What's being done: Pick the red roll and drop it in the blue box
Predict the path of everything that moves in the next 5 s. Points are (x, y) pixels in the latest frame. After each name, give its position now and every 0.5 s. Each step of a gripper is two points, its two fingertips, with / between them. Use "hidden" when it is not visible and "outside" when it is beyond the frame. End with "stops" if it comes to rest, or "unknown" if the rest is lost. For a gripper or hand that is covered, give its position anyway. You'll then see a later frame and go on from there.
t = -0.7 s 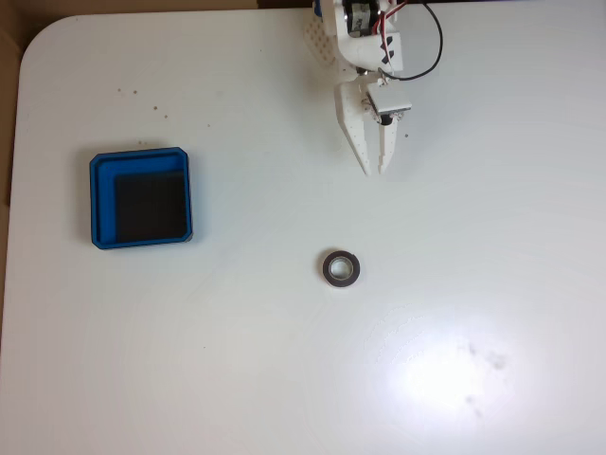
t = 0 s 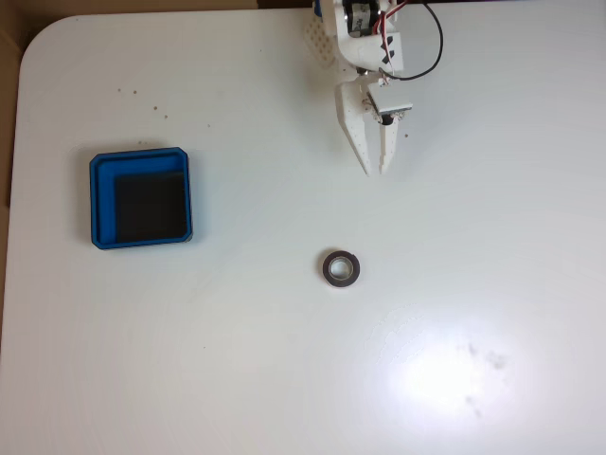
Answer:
red tape roll: (341, 269) (341, 269) (341, 269) (341, 269) (341, 269) (341, 269) (341, 269) (340, 269) (338, 267) (334, 262) (330, 262)
gripper: (374, 173)/(374, 173) (375, 177)/(375, 177) (375, 218)/(375, 218) (356, 236)/(356, 236) (347, 256)/(347, 256) (349, 262)/(354, 271) (349, 276)/(357, 290) (343, 274)/(350, 288) (342, 273)/(349, 288) (342, 270)/(348, 284) (342, 270)/(343, 271)

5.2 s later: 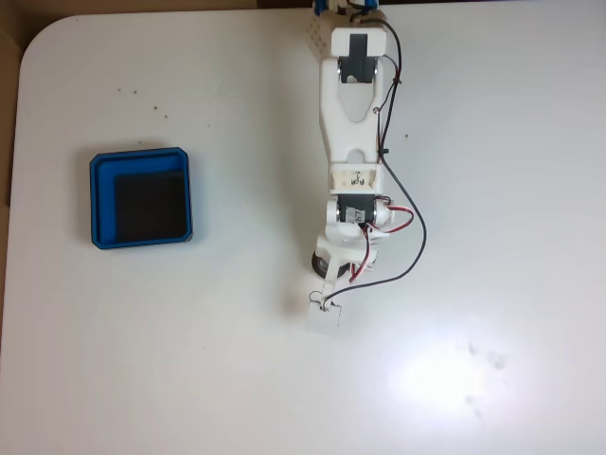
red tape roll: (329, 262) (270, 257) (198, 212) (126, 166) (132, 177) (132, 179) (162, 190) stops
gripper: (342, 271)/(343, 272) (281, 273)/(281, 274) (157, 214)/(158, 215) (108, 166)/(108, 167) (132, 186)/(132, 187) (133, 187)/(133, 188) (133, 188)/(135, 195) (154, 140)/(157, 148) (219, 138)/(225, 144) (287, 162)/(296, 165) (348, 175)/(358, 175)

